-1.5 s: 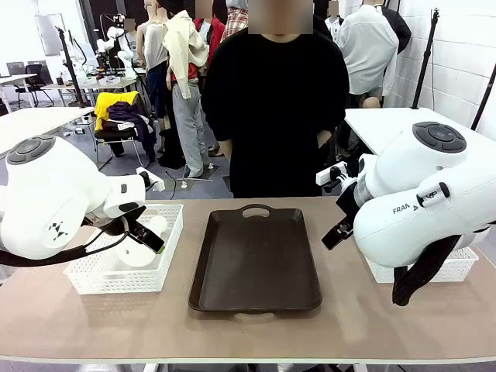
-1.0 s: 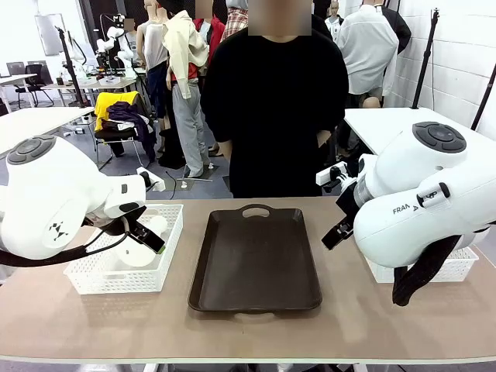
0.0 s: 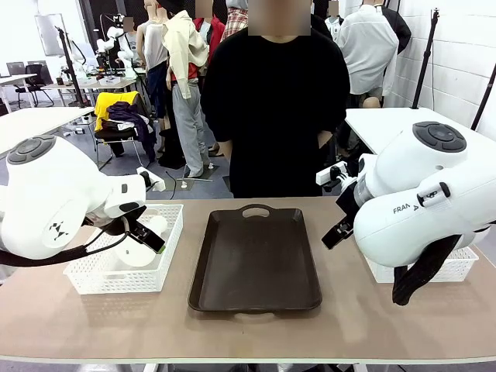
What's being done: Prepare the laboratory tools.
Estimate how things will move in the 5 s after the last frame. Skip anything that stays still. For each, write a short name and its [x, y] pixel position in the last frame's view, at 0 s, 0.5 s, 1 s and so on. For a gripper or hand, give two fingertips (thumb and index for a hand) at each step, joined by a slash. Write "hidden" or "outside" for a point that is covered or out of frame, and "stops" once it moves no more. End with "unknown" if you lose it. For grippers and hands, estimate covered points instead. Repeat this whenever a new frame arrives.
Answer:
hand on the left: outside outside outside [236, 209]/[231, 219] [242, 207]/[237, 217] [246, 206]/[241, 217] [251, 204]/[246, 215] [253, 204]/[249, 215] [255, 204]/[251, 215] [250, 204]/[246, 216] [246, 205]/[242, 216]
hand on the right: outside outside outside outside outside [369, 186]/[384, 186] [386, 151]/[401, 160] [381, 156]/[392, 172] [377, 161]/[384, 184] [371, 161]/[380, 183] [365, 161]/[376, 181]
robot's left gripper: [161, 250]/[137, 234] [147, 219]/[120, 209] [128, 187]/[114, 196] [114, 180]/[117, 205] [114, 183]/[121, 212] [117, 183]/[123, 212] stops
robot's right gripper: [353, 227]/[327, 245] [363, 194]/[336, 205] [394, 182]/[373, 174] [402, 202]/[393, 177] [398, 212]/[392, 184] [397, 210]/[391, 182] [397, 210]/[391, 182] [397, 210]/[391, 182] [397, 210]/[391, 182] [402, 207]/[393, 181] [412, 175]/[388, 171]

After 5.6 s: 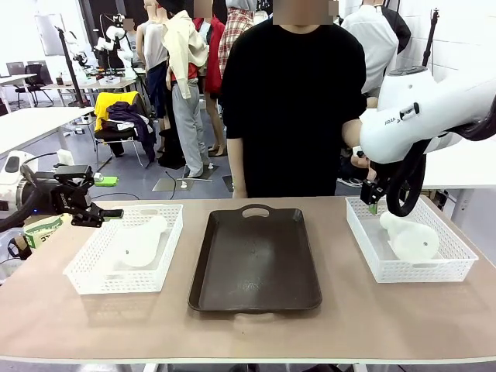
translucent white conical flask: [411, 237] [411, 237] [411, 237] [411, 237] [412, 237] [414, 238] [415, 238] [415, 238] [415, 238] [416, 231] [418, 218]
hand on the right: [359, 161]/[370, 178] [354, 170]/[365, 180] [348, 185]/[355, 194] [340, 202]/[344, 212] stops
robot's right gripper: [402, 201]/[373, 212] [414, 205]/[383, 213] [413, 214]/[382, 219] [411, 220]/[381, 225] [408, 223]/[380, 227] [402, 225]/[386, 227] [403, 225]/[386, 227] [402, 225]/[386, 227] [402, 225]/[386, 227] [403, 223]/[386, 225] [409, 198]/[392, 200]

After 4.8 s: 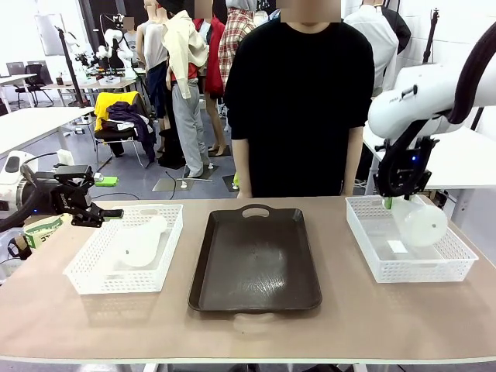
translucent white conical flask: [418, 220] [419, 214] [421, 208] [421, 203] [418, 202] [415, 200] [363, 207] [300, 215] [283, 222] [280, 226] [280, 226]
hand on the left: [251, 205]/[246, 216] [255, 193]/[249, 204] [259, 181]/[251, 192] [261, 175]/[251, 187] [259, 178]/[247, 190] [256, 181]/[244, 194] [235, 172]/[220, 168] [208, 159]/[190, 135] [212, 138]/[196, 111] [218, 135]/[201, 110] [216, 137]/[200, 111]
robot's right gripper: [406, 208]/[389, 210] [411, 188]/[393, 190] [411, 190]/[393, 192] [411, 190]/[393, 192] [411, 190]/[393, 192] [407, 188]/[389, 189] [346, 172]/[329, 174] [281, 195]/[265, 199] [271, 210]/[255, 214] stops

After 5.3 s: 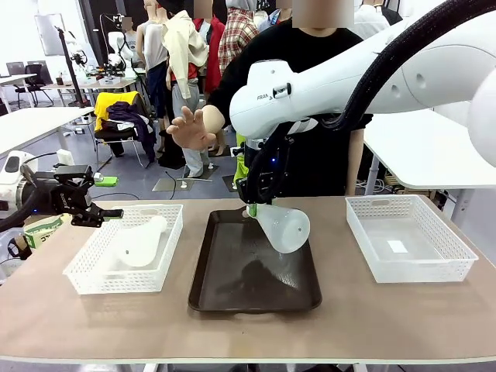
translucent white conical flask: [280, 226] [280, 226] [280, 226] [280, 226] [280, 226] [280, 226] [280, 226] [280, 226] [280, 226] [269, 214] [247, 200]
hand on the left: [214, 138]/[199, 112] [212, 146]/[203, 116] [210, 162]/[206, 131] [208, 176]/[203, 146] [201, 181]/[196, 164] [188, 188]/[200, 185] [200, 183]/[188, 188] [214, 179]/[183, 184] [238, 181]/[224, 187] [247, 192]/[241, 201] [237, 201]/[233, 211]
hand on the right: [345, 205]/[348, 215] [346, 205]/[349, 215] [348, 205]/[351, 215] [351, 205]/[354, 215] [352, 205]/[355, 215] [352, 205]/[356, 215] [353, 205]/[356, 215] [353, 205]/[356, 215] [350, 205]/[353, 215] [343, 205]/[346, 215] [334, 203]/[337, 214]
robot's right gripper: [269, 211]/[254, 215] [269, 211]/[254, 215] [269, 211]/[254, 215] [269, 211]/[254, 215] [269, 211]/[254, 215] [269, 211]/[254, 215] [269, 211]/[254, 215] [269, 211]/[254, 215] [269, 211]/[254, 215] [257, 199]/[243, 202] [231, 179]/[221, 182]

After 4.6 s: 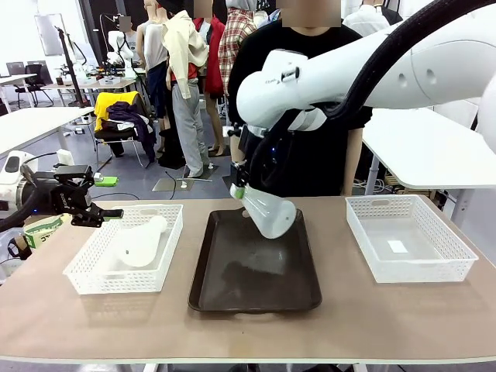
translucent white conical flask: [267, 211] [243, 197] [240, 195] [235, 191] [235, 183] [238, 196] [238, 208] [237, 211] [238, 213] stops
hand on the left: [248, 195]/[242, 204] [235, 203]/[230, 213] [231, 205]/[226, 215] [230, 207]/[225, 217] stops
robot's right gripper: [251, 194]/[238, 197] [228, 176]/[219, 179] [227, 172]/[217, 175] [224, 172]/[215, 176] [223, 154]/[218, 160] [233, 174]/[230, 180] [230, 184]/[227, 189] [230, 187]/[227, 192] [232, 186]/[227, 194] [246, 187]/[241, 199] [258, 185]/[253, 197]

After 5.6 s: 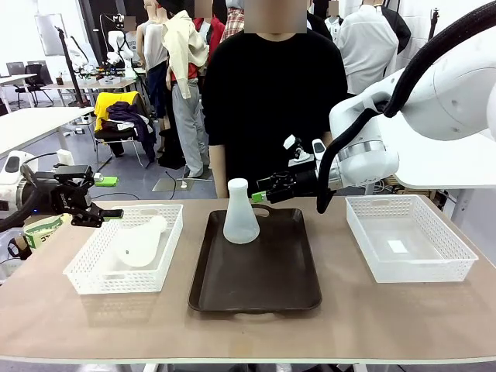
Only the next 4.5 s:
hand on the left: [229, 211]/[225, 221] [229, 211]/[225, 221] [230, 209]/[225, 219] [219, 200]/[209, 206] [215, 180]/[208, 177] [182, 177]/[164, 186] [175, 178]/[153, 191] [175, 179]/[153, 191] [175, 180]/[153, 192] [181, 182]/[163, 195]
robot's left gripper: [117, 184]/[123, 213] [117, 184]/[123, 213] [117, 184]/[123, 213] [117, 184]/[123, 213] [115, 179]/[121, 208] [112, 177]/[118, 205] [112, 177]/[118, 205] [117, 178]/[119, 204] [135, 176]/[118, 184] [150, 207]/[126, 201]
robot's right gripper: [257, 186]/[252, 198] [257, 186]/[253, 198] [259, 185]/[255, 197] [274, 181]/[271, 192] stops

